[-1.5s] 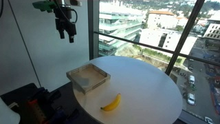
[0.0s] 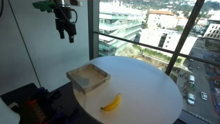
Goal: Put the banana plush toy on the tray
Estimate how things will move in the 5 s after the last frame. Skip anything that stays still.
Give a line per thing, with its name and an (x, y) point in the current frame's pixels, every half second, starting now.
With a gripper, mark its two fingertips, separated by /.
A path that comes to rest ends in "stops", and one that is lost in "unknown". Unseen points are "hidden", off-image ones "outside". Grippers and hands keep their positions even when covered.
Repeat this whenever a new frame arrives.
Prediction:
gripper: (71, 43)/(63, 39) (71, 43)/(63, 39) (76, 42)/(68, 39) (83, 43)/(75, 39) (91, 44)/(85, 40) (98, 44)/(92, 40) (104, 46)/(98, 42) (109, 47)/(102, 43) (113, 47)/(104, 43) (116, 48)/(106, 44) (118, 54)/(108, 50)

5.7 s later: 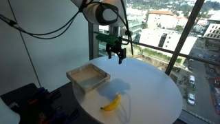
gripper: (120, 64)/(110, 59) (119, 67)/(110, 62) (121, 74)/(112, 69) (123, 80)/(114, 74) (121, 83)/(113, 77) (120, 86)/(112, 80) (120, 91)/(112, 84) (120, 92)/(112, 85) (119, 94)/(111, 86) (118, 96)/(110, 88) (116, 98)/(108, 91)

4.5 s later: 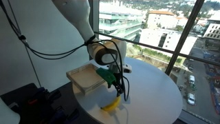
gripper: (118, 96)/(109, 88) (116, 98)/(108, 91) (116, 98)/(109, 91) (116, 99)/(108, 91) (118, 98)/(110, 91) (120, 100)/(112, 92) (120, 102)/(112, 94) (120, 104)/(112, 96) (120, 106)/(112, 98) (118, 106)/(113, 100) (118, 105)/(114, 102)

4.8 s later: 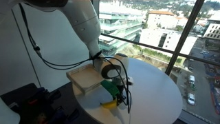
yellow banana plush toy: (113, 104) (113, 102) (114, 101) (114, 98) (114, 94) (113, 92) (111, 90) (110, 90) (108, 87) (105, 83) (103, 80)
gripper: (118, 105)/(114, 102) (118, 105)/(114, 102) (118, 103)/(115, 100) (119, 100)/(116, 96) (120, 96)/(116, 93) (119, 93)/(115, 89) (118, 90)/(113, 87) (117, 90)/(112, 88) (115, 88)/(110, 85) (111, 83)/(106, 81) (108, 80)/(104, 78)

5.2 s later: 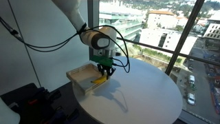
yellow banana plush toy: (102, 79) (100, 78) (98, 76) (96, 74) (95, 74) (95, 74) (94, 73) (93, 71) (91, 69) (89, 68) (87, 68)
gripper: (107, 79)/(103, 78) (105, 77)/(101, 76) (104, 76)/(99, 74) (101, 74)/(97, 73) (101, 74)/(97, 73) (101, 74)/(97, 73) (100, 73)/(96, 71) (99, 70)/(95, 69) (97, 69)/(93, 68) (94, 69)/(91, 67) (92, 69)/(89, 67)

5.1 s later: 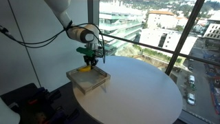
yellow banana plush toy: (86, 69) (86, 70) (86, 72) (86, 73) (92, 77) (94, 80) (91, 81) (88, 81) stops
gripper: (92, 69)/(88, 68) (92, 71)/(89, 70) (92, 72)/(88, 71) (91, 73)/(88, 72) (93, 73)/(87, 70) (94, 73)/(86, 70) (94, 73)/(87, 69) (95, 72)/(88, 68) (96, 70)/(89, 66) (96, 67)/(89, 64) (95, 65)/(89, 61)

